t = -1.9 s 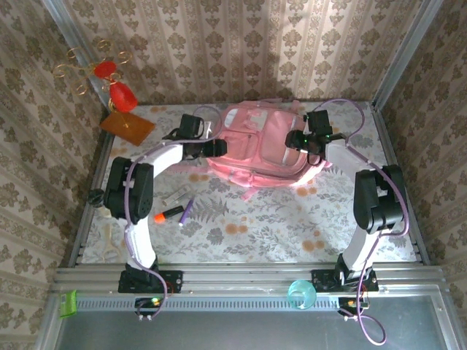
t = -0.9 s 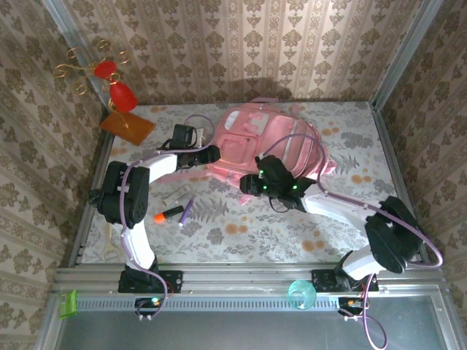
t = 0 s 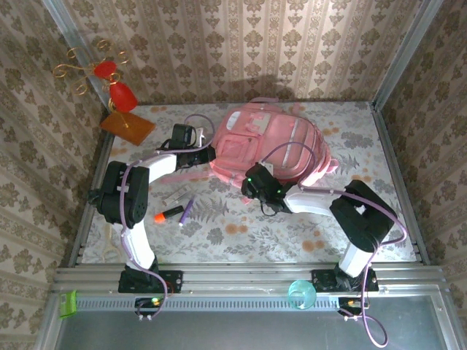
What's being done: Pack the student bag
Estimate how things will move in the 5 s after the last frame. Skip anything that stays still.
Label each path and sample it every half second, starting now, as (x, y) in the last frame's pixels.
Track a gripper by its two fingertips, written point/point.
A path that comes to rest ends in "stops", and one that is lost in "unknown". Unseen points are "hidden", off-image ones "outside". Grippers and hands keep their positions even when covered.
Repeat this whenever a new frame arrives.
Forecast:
robot's left gripper: (215, 154)/(216, 154) (215, 154)/(216, 154) (216, 154)/(216, 154) (215, 154)/(216, 154) (214, 154)/(215, 154) (213, 155)/(213, 155) (200, 154)/(209, 153) (219, 147)/(234, 161) (256, 169)/(258, 187) (263, 164)/(264, 179) (264, 163)/(265, 178)
robot's right gripper: (247, 186)/(255, 187) (247, 181)/(254, 182) (252, 181)/(255, 181) (255, 181)/(255, 181) (261, 183)/(261, 183) (269, 185)/(270, 185) (274, 187)/(274, 187) stops

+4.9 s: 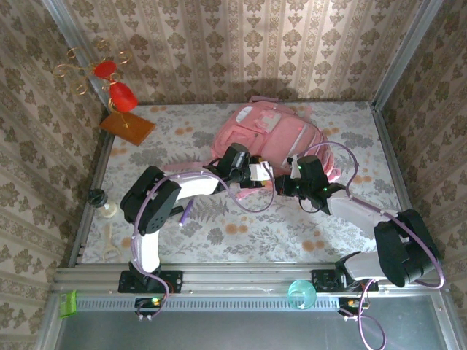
robot's left gripper: (264, 163)/(265, 178) (266, 169)/(266, 171) (265, 170)/(265, 173) (265, 170)/(265, 173) (265, 170)/(265, 173) (265, 171)/(265, 174) (265, 171)/(265, 173) (265, 170)/(265, 173) (265, 171)/(265, 173) (256, 170)/(256, 173) (256, 171)/(256, 174)
robot's right gripper: (274, 184)/(274, 184) (278, 184)/(278, 184) (279, 186)/(279, 186) (273, 187)/(274, 187) (274, 186)/(281, 187) (271, 187)/(279, 187) (270, 185)/(277, 185) (271, 184)/(275, 183) (275, 186)/(276, 186) (295, 188)/(295, 188) (261, 189)/(270, 187)

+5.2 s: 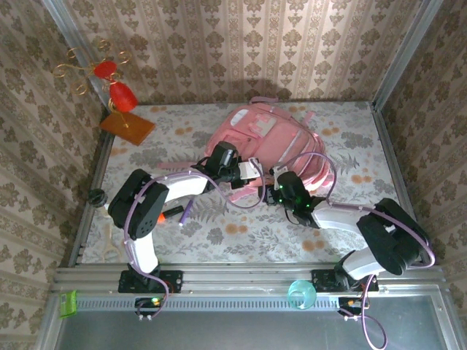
robot's left gripper: (256, 171)/(256, 174) (256, 171)/(256, 174) (257, 170)/(258, 173) (259, 171)/(260, 173) (249, 169)/(249, 172) (249, 170)/(250, 172) (249, 170)/(250, 172) (250, 170)/(250, 172) (246, 170)/(246, 173) stops
robot's right gripper: (262, 188)/(269, 186) (263, 182)/(268, 182) (267, 180)/(268, 180) (283, 185)/(284, 185) (297, 183)/(297, 183) (265, 188)/(272, 187) (268, 186)/(272, 186) (273, 185)/(273, 185) (300, 184)/(300, 184) (265, 192)/(273, 190) (266, 187)/(266, 187)

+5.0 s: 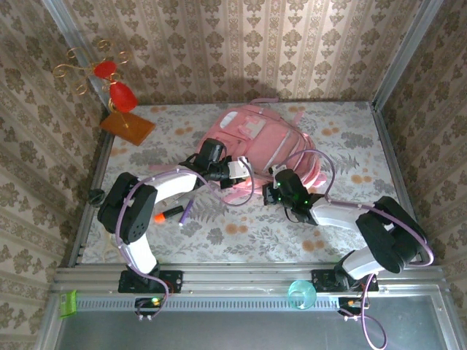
pink backpack: (258, 149) (261, 149) (262, 150) (259, 151) (257, 151) (255, 152) (253, 154) (251, 155) (250, 155) (247, 156) (244, 157)
robot's left gripper: (247, 173)/(247, 175) (251, 174)/(251, 176) (252, 173)/(253, 176) (252, 173)/(253, 176) (245, 168)/(246, 176) (249, 168)/(252, 189) (263, 175)/(263, 186) (262, 180)/(262, 181) (255, 180)/(255, 180) (236, 179)/(236, 180) (233, 167)/(237, 186)
robot's right gripper: (266, 187)/(266, 187) (276, 187)/(277, 187) (285, 186)/(286, 186) (296, 184)/(296, 184) (290, 182)/(290, 182) (270, 189)/(271, 189) (267, 190)/(267, 190) (276, 190)/(276, 190) (285, 184)/(285, 184) (292, 176)/(293, 176) (272, 184)/(272, 184)

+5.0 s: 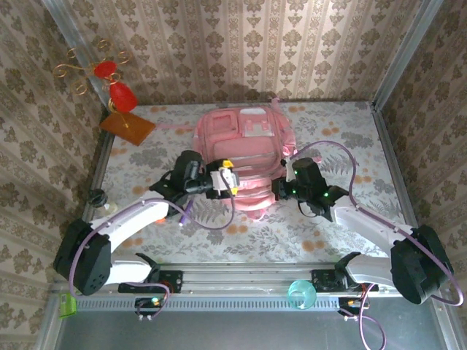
robot's left gripper: (232, 167)/(236, 186) (253, 172)/(254, 184) (254, 176)/(254, 177) (246, 178)/(246, 179) (241, 181)/(241, 181) (241, 181)/(241, 181) (242, 183)/(242, 184) (239, 183)/(239, 184) stops
robot's right gripper: (272, 184)/(272, 184) (269, 185)/(269, 185) (271, 186)/(271, 186) (280, 182)/(280, 182) (287, 172)/(287, 172) (288, 158)/(288, 158) (282, 158)/(294, 156) (263, 148)/(275, 147) (265, 172)/(271, 161) (264, 174)/(267, 163) (263, 175)/(264, 171)

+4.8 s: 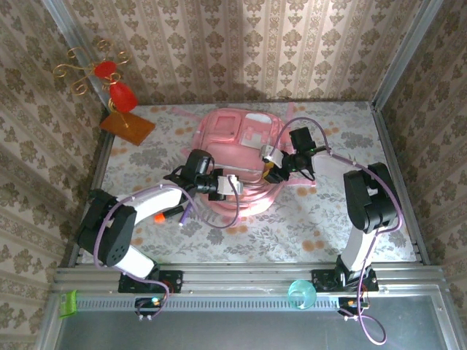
pink backpack: (241, 161) (242, 161) (242, 161) (244, 161) (246, 160) (247, 160) (247, 161) (248, 161) (248, 162) (250, 161) (252, 159)
robot's left gripper: (239, 185)/(239, 187) (240, 186)/(240, 187) (242, 186)/(242, 187) (250, 186)/(250, 187) (248, 171)/(252, 187) (206, 154)/(219, 155) (220, 155)/(220, 155) (220, 160)/(220, 160) (218, 162)/(218, 162) (217, 162)/(218, 162) (229, 165)/(229, 165)
robot's right gripper: (262, 177)/(264, 168) (265, 173)/(265, 173) (266, 173)/(266, 173) (267, 182)/(268, 182) (268, 180)/(268, 180) (268, 180)/(269, 180) (271, 174)/(271, 174) (271, 178)/(271, 178) (265, 184)/(265, 184) (238, 193)/(238, 193) (261, 186)/(261, 185)

